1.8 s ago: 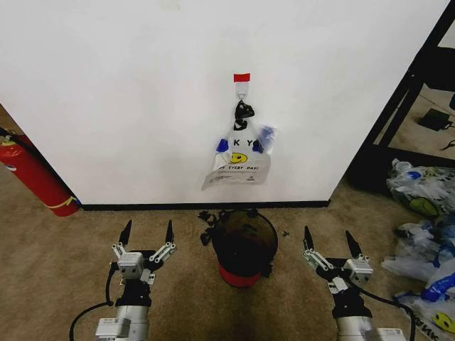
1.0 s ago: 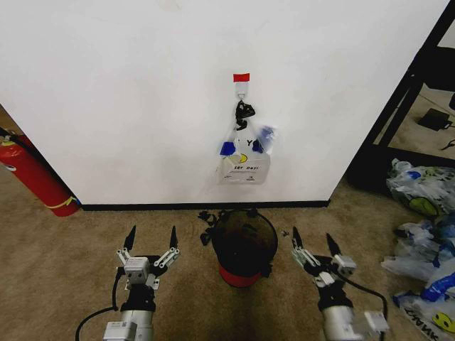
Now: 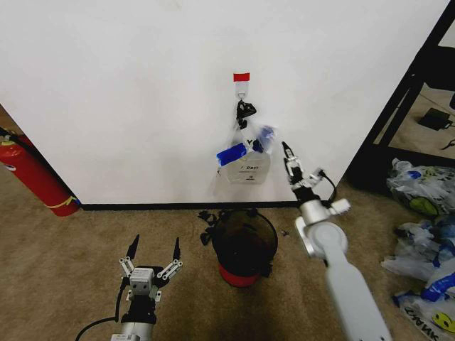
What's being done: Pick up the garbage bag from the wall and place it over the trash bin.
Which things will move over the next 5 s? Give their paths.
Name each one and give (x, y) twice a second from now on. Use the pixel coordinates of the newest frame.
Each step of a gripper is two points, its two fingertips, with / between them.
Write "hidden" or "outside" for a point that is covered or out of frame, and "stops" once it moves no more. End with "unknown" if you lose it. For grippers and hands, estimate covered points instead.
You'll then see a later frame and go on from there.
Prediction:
robot's left gripper: (139, 237)/(176, 238) (142, 239)/(178, 242) (145, 239)/(180, 242) (146, 239)/(181, 242) (147, 239)/(182, 242) (147, 240)/(182, 243) (149, 241)/(184, 244) (151, 241)/(185, 245) stops
robot's right gripper: (283, 157)/(283, 143) (267, 147)/(268, 132) (258, 142)/(256, 127) (252, 144)/(248, 130) (246, 134)/(242, 119) (238, 129)/(233, 115) (238, 133)/(232, 118) (237, 132)/(230, 119) (239, 127)/(232, 113) (238, 123)/(231, 109) (236, 120)/(230, 110)

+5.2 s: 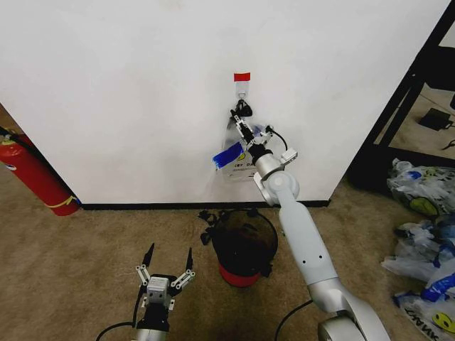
translucent smiley plastic bag with blue handles: (238, 153) (242, 154) (244, 155) (245, 155) (245, 155) (244, 155) (243, 155) (243, 156) (244, 158) (247, 166) (252, 177)
robot's left gripper: (154, 245)/(188, 248) (154, 247)/(188, 250) (156, 248)/(191, 252) (158, 249)/(192, 253) (159, 249)/(193, 254) (160, 248)/(194, 253) (160, 248)/(194, 252) (159, 247)/(193, 251) (163, 247)/(197, 252) (168, 248)/(202, 253) (173, 248)/(207, 254)
robot's right gripper: (237, 118)/(233, 111) (242, 122)/(238, 111) (248, 125)/(244, 115) (251, 124)/(248, 116) (248, 124)/(246, 117) (245, 124)/(242, 117) (243, 124)/(242, 121) (241, 122)/(241, 121) (247, 132)/(247, 131) (252, 160)/(252, 160) (254, 197)/(254, 197)

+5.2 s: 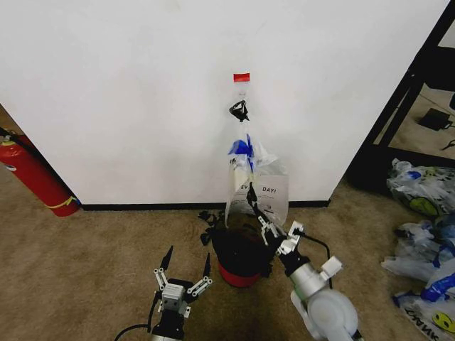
translucent smiley plastic bag with blue handles: (255, 181) (253, 194) (246, 193) (244, 195) (249, 186) (256, 175) stops
robot's left gripper: (173, 248)/(207, 254) (173, 247)/(207, 253) (174, 247)/(207, 252) (173, 248)/(206, 253) (176, 236)/(210, 242) (199, 189)/(231, 198) (264, 171)/(291, 183) (259, 166)/(279, 175) (260, 174)/(271, 179) (265, 174)/(265, 174) (254, 166)/(254, 166)
robot's right gripper: (256, 210)/(256, 210) (254, 242)/(254, 242) (250, 266)/(250, 266) (248, 281)/(247, 281) (266, 217)/(266, 217) (273, 213)/(272, 213) (274, 215)/(273, 215) (274, 215)/(274, 215) (276, 214)/(275, 214) (276, 214)/(276, 214) (288, 212)/(288, 212)

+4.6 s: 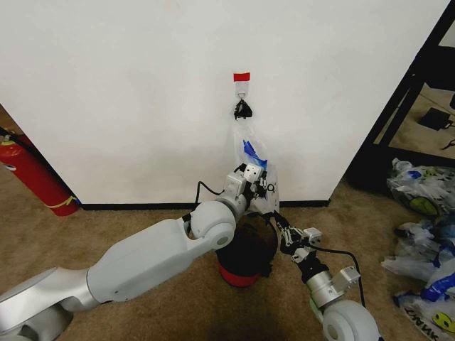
translucent smiley plastic bag with blue handles: (256, 175) (256, 178) (256, 180) (252, 177) (249, 174) (249, 174) (248, 174) (245, 174) (242, 174) (239, 172) (234, 168)
robot's left gripper: (265, 173)/(265, 173) (247, 163)/(247, 163) (242, 166)/(242, 166) (256, 186)/(267, 188) (276, 172)/(303, 178) (269, 171)/(295, 175) (260, 168)/(284, 172) (262, 167)/(281, 171) (263, 170)/(269, 171) (253, 168)/(253, 168) (238, 154)/(238, 154)
robot's right gripper: (276, 214)/(276, 214) (292, 214)/(292, 214) (302, 216)/(299, 216) (306, 216)/(289, 216) (323, 221)/(297, 221) (327, 219)/(301, 218) (326, 215)/(300, 215) (324, 213)/(299, 212) (327, 211)/(301, 210) (326, 211)/(301, 210) (320, 202)/(294, 203)

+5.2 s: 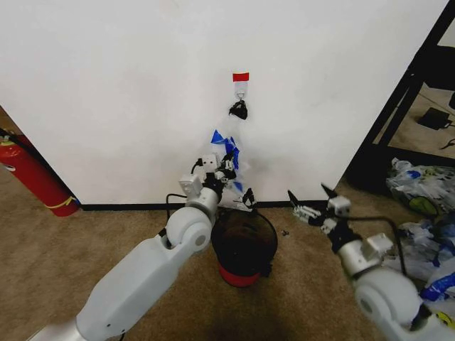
translucent smiley plastic bag with blue handles: (232, 166) (234, 168) (235, 169) (232, 169) (232, 168) (232, 167) (240, 166) (247, 173) (249, 183) (248, 190) (247, 195)
robot's left gripper: (232, 153)/(233, 153) (239, 154)/(240, 154) (232, 156)/(232, 156) (235, 160)/(235, 160) (237, 159)/(237, 159) (235, 160)/(235, 160) (225, 161)/(225, 161) (210, 179)/(210, 179) (207, 205)/(208, 205) (207, 204)/(207, 204) (205, 186)/(205, 186)
robot's right gripper: (320, 184)/(291, 191) (293, 153)/(271, 174) (259, 160)/(244, 183) (241, 162)/(232, 186) (235, 173)/(229, 184) (233, 174)/(233, 174) (266, 154)/(266, 154) (293, 171)/(293, 171) (301, 195)/(300, 195) (302, 192)/(302, 192) (299, 169)/(299, 169)

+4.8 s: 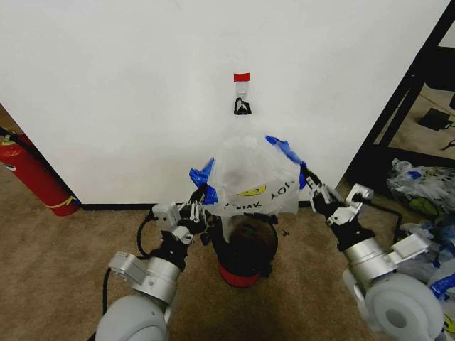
translucent smiley plastic bag with blue handles: (249, 180) (243, 217) (241, 218) (239, 219) (245, 234) (250, 244) (252, 252) stops
robot's left gripper: (205, 185)/(205, 185) (200, 192)/(200, 192) (200, 198)/(200, 198) (205, 234)/(205, 234) (202, 248)/(202, 248) (209, 270)/(209, 270) (216, 270)/(216, 270) (215, 264)/(215, 264) (207, 269)/(217, 270) (187, 275)/(217, 283) (175, 238)/(207, 245)
robot's right gripper: (305, 166)/(305, 166) (278, 184)/(278, 184) (268, 198)/(268, 198) (277, 230)/(277, 230) (296, 244)/(296, 244) (296, 255)/(296, 255) (296, 254)/(296, 254) (295, 251)/(295, 251) (306, 248)/(298, 246) (323, 253)/(299, 251) (346, 254)/(315, 252)

